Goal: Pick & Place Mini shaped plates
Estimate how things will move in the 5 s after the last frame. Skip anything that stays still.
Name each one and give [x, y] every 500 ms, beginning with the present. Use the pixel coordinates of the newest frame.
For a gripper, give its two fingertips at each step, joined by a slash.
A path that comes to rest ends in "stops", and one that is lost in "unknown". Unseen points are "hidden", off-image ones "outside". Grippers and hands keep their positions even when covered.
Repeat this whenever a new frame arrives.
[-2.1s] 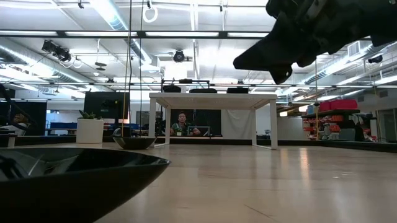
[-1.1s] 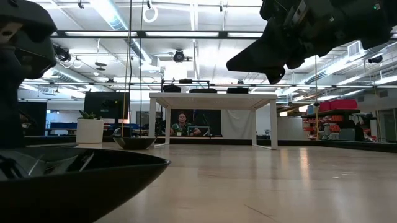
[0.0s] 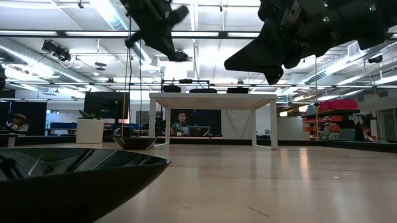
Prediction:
robot's left gripper: [174, 57]/[174, 57] [170, 77]/[171, 77] [165, 80]/[171, 79] [156, 84]/[159, 84] [148, 87]/[148, 87] [99, 81]/[100, 81] [91, 125]/[102, 125] [110, 140]/[118, 136] [119, 133]/[119, 133] [128, 109]/[128, 108] [117, 138]/[129, 134]
robot's right gripper: [225, 66]/[225, 66] [225, 65]/[225, 65] [224, 61]/[224, 62] [224, 60]/[224, 60] [224, 61]/[224, 61] [225, 63]/[225, 63] [226, 61]/[226, 61] [225, 59]/[225, 59] stops

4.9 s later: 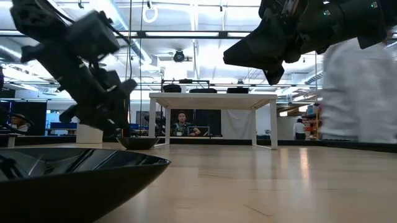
black mini shaped plate: [138, 143] [147, 142] [164, 124] [184, 104] [203, 84] [214, 63] [209, 61] [203, 81] hidden hidden hidden
glossy black pointed plate: [65, 183] [65, 183] [65, 183] [65, 183] [65, 183] [65, 183] [65, 183] [65, 183] [64, 172] [62, 143] [59, 114]
robot's left gripper: [118, 133]/[130, 129] [130, 141]/[133, 140] [147, 122]/[147, 122] [173, 84]/[173, 84] [187, 76]/[187, 76] [188, 60]/[196, 49] [179, 47]/[187, 30] [175, 57]/[183, 43] [170, 59]/[177, 45] [78, 83]/[61, 53] [41, 187]/[11, 158]
robot's right gripper: [225, 57]/[225, 61] [225, 57]/[225, 61] [225, 66]/[225, 70] [215, 51]/[218, 64] [221, 71]/[224, 74] [227, 69]/[227, 69] [212, 50]/[213, 50] [206, 78]/[207, 78] [207, 43]/[207, 48] outside outside

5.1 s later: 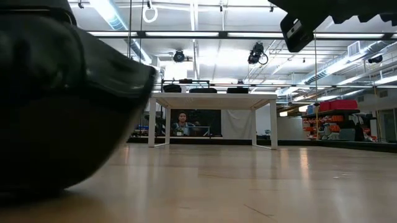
glossy black pointed plate: [59, 108] [70, 142] [81, 175] [84, 182] [84, 182] [84, 182] [84, 182] [96, 167] [156, 109] [199, 118] [207, 112]
robot's left gripper: [48, 185]/[22, 158] [30, 174]/[29, 173] [156, 98]/[156, 98] [127, 79]/[127, 78] outside [39, 134]/outside [67, 160]/[56, 133] [68, 169]/[61, 160] [169, 87]/[169, 86] [187, 115]/[187, 114] [195, 107]/[195, 106]
robot's right gripper: outside outside/[258, 8] [261, 0]/[256, 10] [261, 0]/[257, 10] [257, 4]/[253, 13] [257, 4]/[253, 13] [257, 4]/[253, 13] [258, 8]/[254, 17] [247, 30]/[245, 39] [211, 68]/[211, 81] [216, 87]/[218, 95]

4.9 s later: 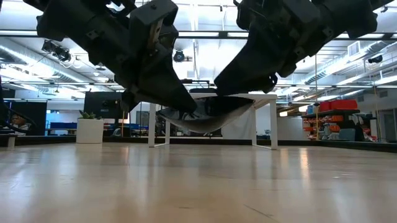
glossy black pointed plate: [206, 114] [213, 105] [238, 129] [206, 52] [203, 79] hidden hidden hidden hidden hidden hidden
robot's left gripper: [193, 109]/[194, 108] [200, 100]/[200, 99] [203, 61]/[208, 50] [164, 81]/[170, 74] [165, 95]/[172, 89] [165, 94]/[172, 88] [166, 93]/[173, 87] [168, 92]/[175, 86] [168, 93]/[176, 87] [168, 93]/[175, 87] [157, 84]/[159, 82]
robot's right gripper: [215, 85]/[217, 94] [218, 91]/[219, 95] [240, 120]/[240, 120] [215, 52]/[215, 52] [211, 74]/[213, 77] [207, 51]/[211, 62] [310, 38]/[303, 52] [331, 90]/[322, 99] [322, 24]/[313, 33] [330, 47]/[319, 55] [329, 50]/[319, 58]

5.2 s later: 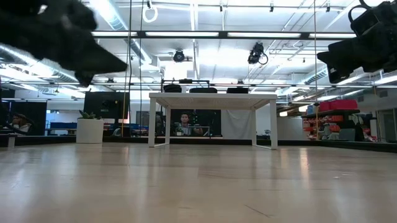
robot's left gripper: [130, 69]/[130, 68] [102, 43]/[102, 43] [109, 69]/[109, 68] [109, 69]/[109, 69] [109, 69]/[109, 68] [109, 68]/[109, 68] [109, 68]/[109, 68] [108, 62]/[108, 61] [104, 59]/[103, 58] [102, 58]/[102, 58] [100, 48]/[100, 48]
robot's right gripper: [329, 50]/[318, 58] [329, 50]/[318, 58] [329, 52]/[318, 60] [329, 52]/[318, 60] [324, 44]/[314, 52] [316, 50]/[309, 57] stops

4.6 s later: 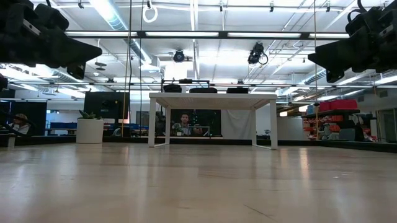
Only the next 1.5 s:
robot's left gripper: [101, 57]/[101, 57] [100, 49]/[100, 48] stops

